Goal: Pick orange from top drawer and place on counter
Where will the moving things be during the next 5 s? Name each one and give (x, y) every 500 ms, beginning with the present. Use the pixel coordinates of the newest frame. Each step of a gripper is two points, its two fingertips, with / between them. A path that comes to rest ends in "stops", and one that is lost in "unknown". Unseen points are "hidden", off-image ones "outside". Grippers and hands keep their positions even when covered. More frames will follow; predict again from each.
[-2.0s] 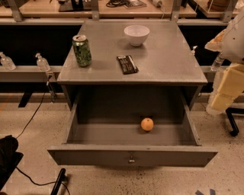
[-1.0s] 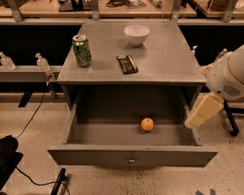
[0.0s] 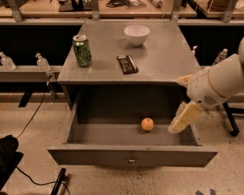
orange: (147, 124) (147, 124) (147, 124) (147, 124) (147, 124) (147, 124) (147, 124) (148, 124) (149, 122) (154, 114) (159, 105)
robot gripper: (177, 80)/(171, 131) (156, 89)/(151, 134) (149, 95)/(143, 136) (148, 99)/(139, 136) (147, 102)/(134, 134) (149, 104)/(134, 134) (153, 105)/(136, 133) (151, 110)/(138, 130) (147, 114)/(141, 125) (151, 105)/(146, 117) (154, 97)/(151, 109)

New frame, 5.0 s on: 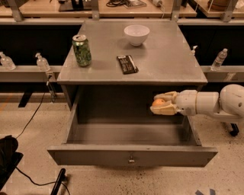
orange: (159, 105) (166, 96) (173, 86) (172, 85) (167, 82) (163, 75) (164, 66) (164, 64) (163, 65) (162, 67) (161, 67)
robot gripper: (154, 97)/(151, 109) (161, 86)/(158, 100) (167, 75)/(164, 91) (165, 75)/(163, 91) (161, 72)/(158, 87) (157, 66)/(155, 79) (157, 57)/(156, 70) (159, 56)/(156, 68) (159, 57)/(155, 68) (157, 59)/(153, 70) (157, 60)/(152, 70)

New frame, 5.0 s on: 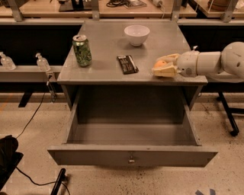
robot gripper: (157, 60)/(152, 70) (162, 55)/(152, 75) (168, 51)/(153, 82) (167, 49)/(154, 82) (165, 46)/(155, 82) (164, 45)/(157, 87) (164, 44)/(158, 93) (169, 53)/(165, 106) (176, 70)/(170, 128) (175, 75)/(170, 133) (172, 87)/(170, 146)

